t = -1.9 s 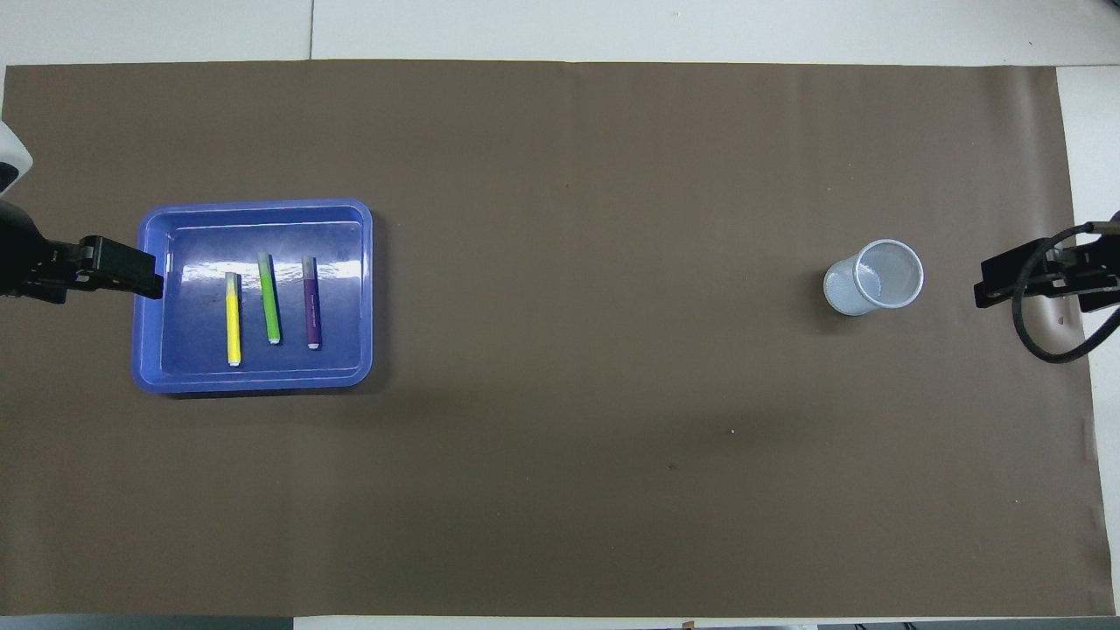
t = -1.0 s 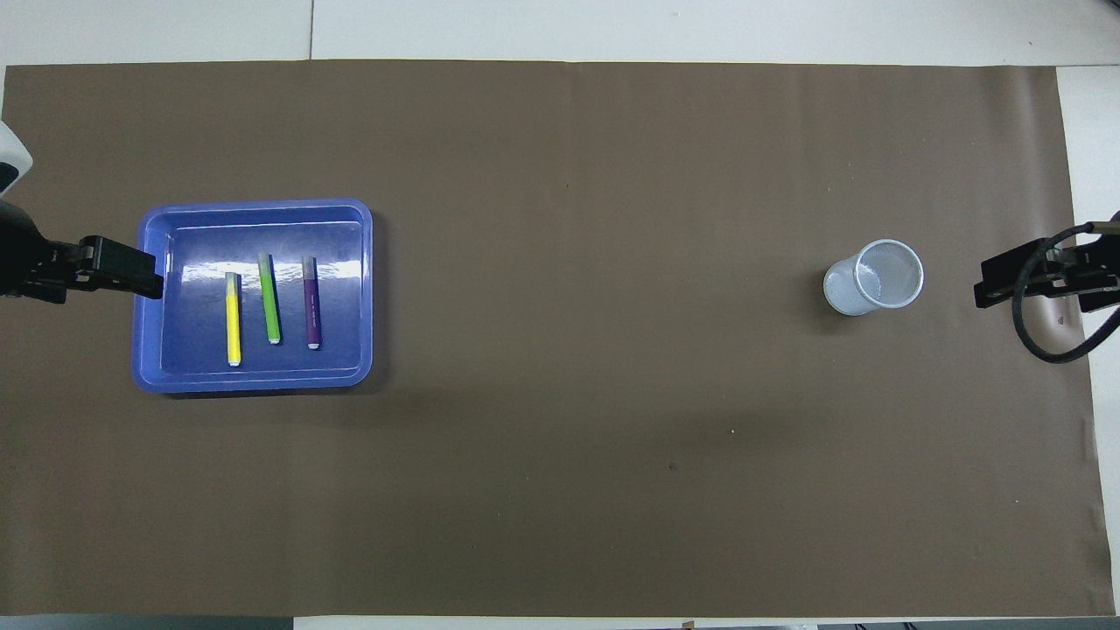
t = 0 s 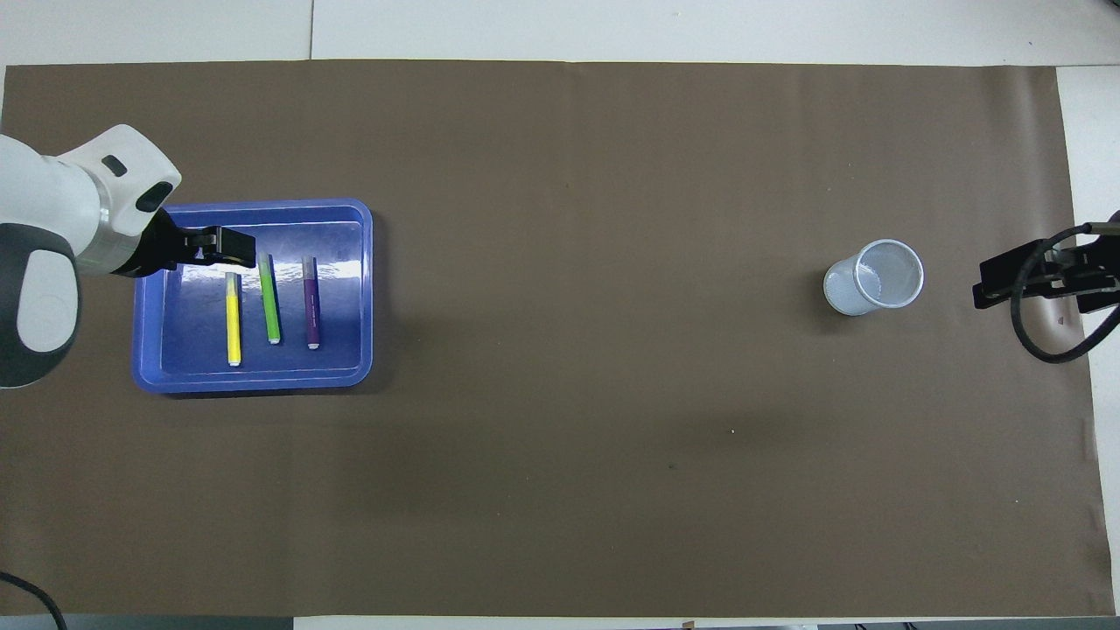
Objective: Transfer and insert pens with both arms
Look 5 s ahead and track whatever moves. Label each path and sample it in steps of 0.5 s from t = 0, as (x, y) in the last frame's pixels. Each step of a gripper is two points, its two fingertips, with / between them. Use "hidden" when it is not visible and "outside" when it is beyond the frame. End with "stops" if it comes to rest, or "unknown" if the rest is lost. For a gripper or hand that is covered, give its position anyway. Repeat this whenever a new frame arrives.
purple pen: (311, 303) (311, 303) (311, 303) (311, 302) (297, 291) (292, 280) (432, 269) (582, 265) (656, 291) (691, 303) (699, 298)
robot's left gripper: (246, 256)/(172, 259) (315, 260)/(254, 261) (337, 283)/(284, 283) (316, 285)/(302, 286) (304, 277)/(293, 278) (328, 241)/(317, 246) (490, 245)/(482, 256) (584, 251)/(581, 264) (642, 279)/(639, 293) (663, 283)/(661, 297) (667, 281)/(665, 295)
robot's right gripper: (1080, 302)/(983, 297) (1078, 303)/(981, 299) (1077, 304)/(981, 299) (1062, 305)/(969, 299) (1036, 307)/(952, 297) (969, 334)/(902, 319) (900, 342)/(858, 314) (808, 352)/(781, 319) (752, 322)/(738, 289) (731, 311)/(720, 278) (730, 311)/(719, 279)

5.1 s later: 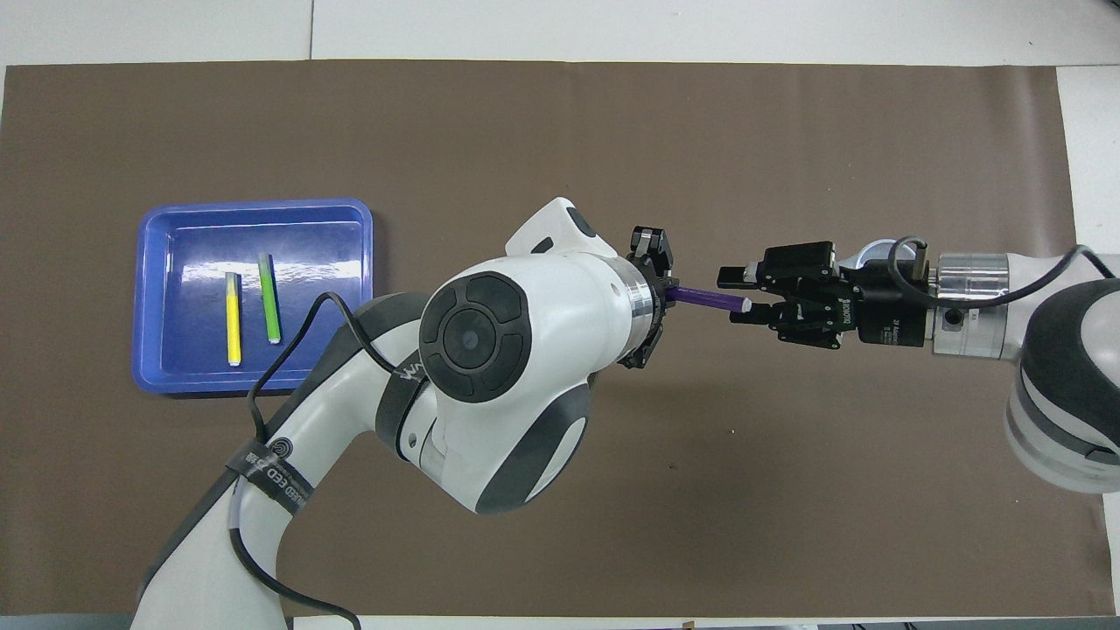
purple pen: (700, 297) (697, 291) (697, 290) (705, 302) (843, 272) (919, 258) (904, 263) (887, 281) (883, 288) stops
robot's left gripper: (667, 281)/(665, 295) (666, 275)/(664, 290) (666, 274)/(664, 291) (656, 243)/(636, 304) (561, 229)/(513, 287) (418, 236)/(356, 260) (312, 263)/(247, 270) (297, 281)/(237, 287) (295, 290)/(257, 294) (276, 293)/(266, 294) (277, 283)/(265, 285)
robot's right gripper: (730, 311)/(719, 279) (722, 301)/(718, 291) (722, 301)/(718, 291) (752, 311)/(745, 304) (899, 252)/(886, 257) (951, 241)/(938, 249) (920, 261)/(907, 270) (914, 275)/(902, 283) (917, 274)/(889, 292) (941, 246)/(881, 283) (843, 260)/(789, 270)

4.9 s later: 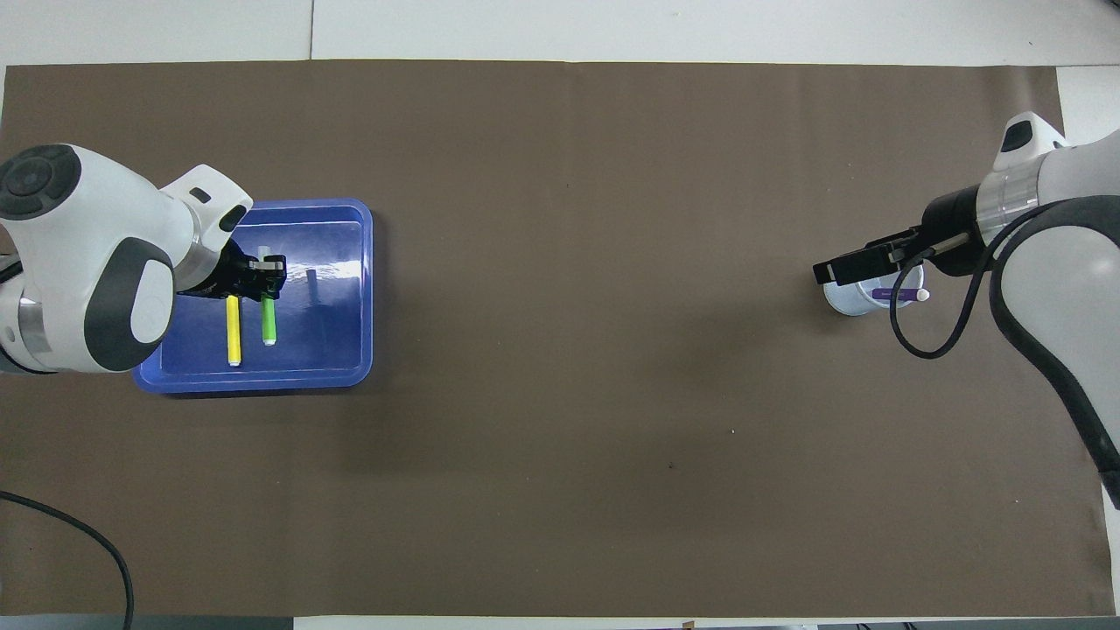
green pen: (268, 296) (347, 277) (504, 263) (567, 254) (618, 252) (620, 258) (620, 258) (616, 257) (678, 270) (787, 279) (876, 263)
robot's left gripper: (274, 285)/(262, 287) (353, 263)/(342, 270) (499, 248)/(493, 260) (571, 244)/(569, 258) (603, 241)/(601, 256) (604, 245)/(603, 260) (603, 245)/(602, 260) (605, 232)/(599, 276) (537, 209)/(503, 281) (379, 237)/(321, 274) (272, 266)/(210, 278)
robot's right gripper: (859, 257)/(805, 272) (750, 272)/(706, 242) (693, 271)/(658, 223) (671, 277)/(648, 221) (661, 282)/(640, 235) (649, 273)/(638, 248) (646, 270)/(641, 258) (647, 268)/(642, 257) (730, 277)/(721, 271) (900, 263)/(886, 267) (932, 243)/(920, 253)

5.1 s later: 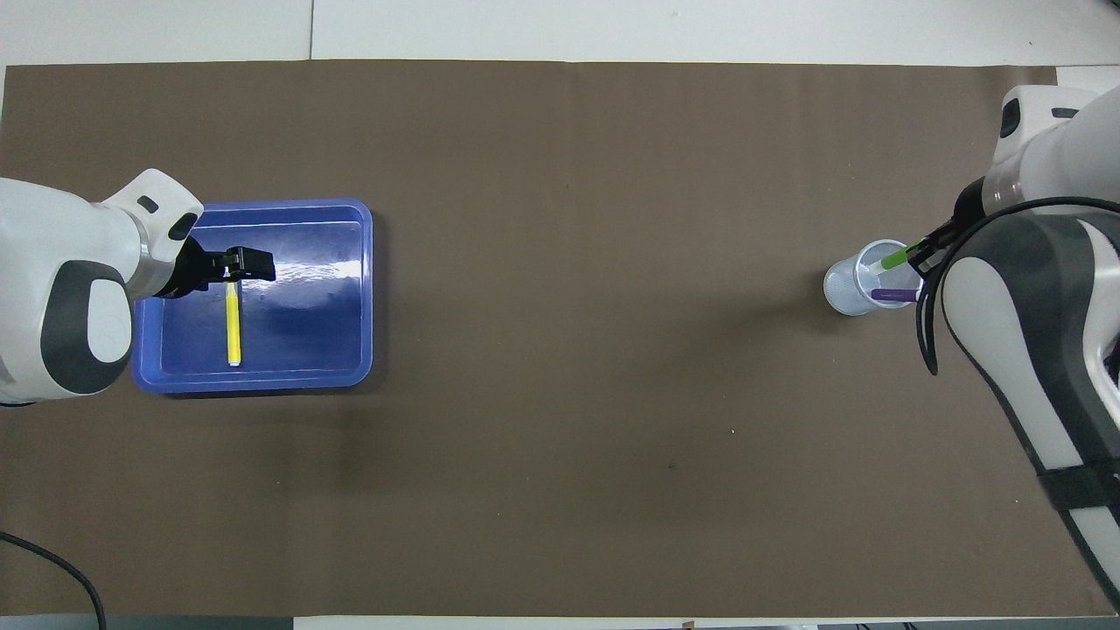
green pen: (899, 257) (892, 276) (885, 291) (879, 299) (877, 299) (877, 299) hidden hidden hidden hidden hidden
yellow pen: (233, 319) (233, 319) (235, 319) (250, 311) (295, 292) (487, 266) (575, 259) (598, 262) (633, 276) stops
robot's left gripper: (261, 274)/(199, 281) (265, 306)/(208, 309) (242, 311)/(222, 313) (245, 309)/(234, 310) (329, 276)/(317, 281) (481, 251)/(474, 262) (564, 244)/(560, 258) (600, 252)/(599, 266) (622, 267)/(620, 281) stops
robot's right gripper: (924, 250)/(912, 260) (917, 277)/(906, 287) (928, 280)/(905, 300) (930, 245)/(880, 289) (805, 268)/(742, 279) (722, 279)/(680, 245) (679, 300)/(652, 259) (671, 294)/(650, 260) (665, 288)/(651, 263) (660, 283)/(655, 273) (660, 286)/(654, 277)

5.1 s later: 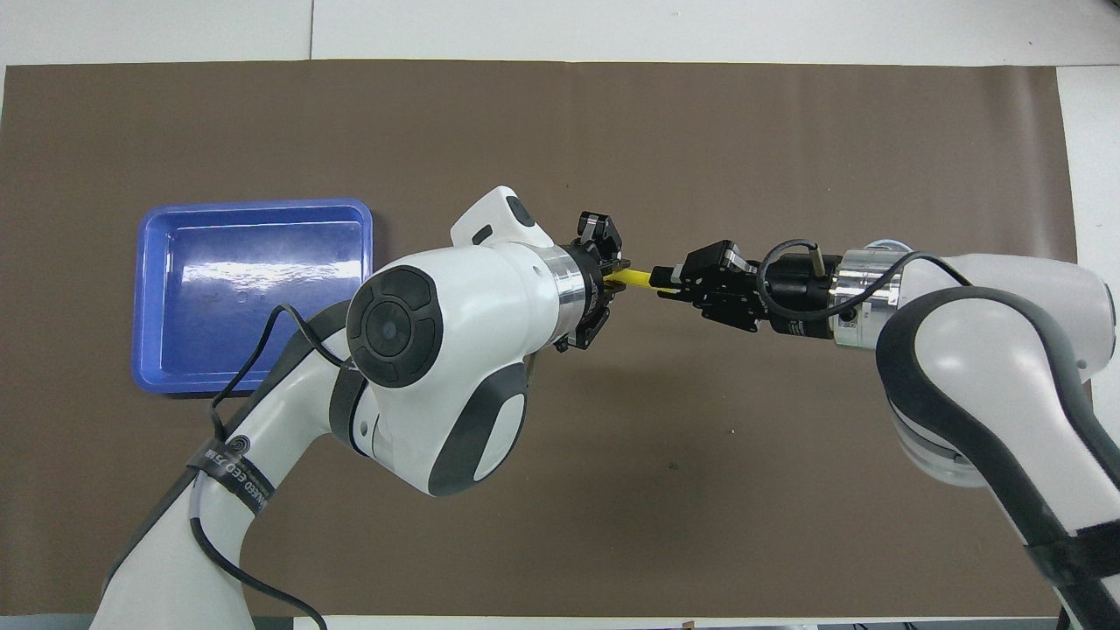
purple pen: hidden (885, 294) (885, 294) (885, 294) (885, 294) (885, 294) (884, 292) (878, 280) (874, 268) (881, 270) (884, 270)
yellow pen: (637, 278) (781, 271) (875, 254) (888, 256) (892, 263) (888, 274) (880, 283) (873, 279) (870, 268) (872, 260) (873, 260)
robot's left gripper: (619, 259)/(614, 283) (526, 234)/(483, 294) (397, 238)/(333, 271) (253, 254)/(183, 270) (194, 265)/(116, 276) (160, 266)/(75, 277) (156, 278)/(69, 288) (153, 280)/(63, 288) stops
robot's right gripper: (663, 290)/(656, 282) (822, 263)/(808, 264) (918, 238)/(905, 248) (925, 233)/(912, 243) (922, 254)/(909, 265) (923, 262)/(911, 272) (908, 269)/(896, 279) (904, 269)/(885, 284) (936, 239)/(883, 280) (1005, 226)/(932, 267) (1070, 283)/(980, 308)

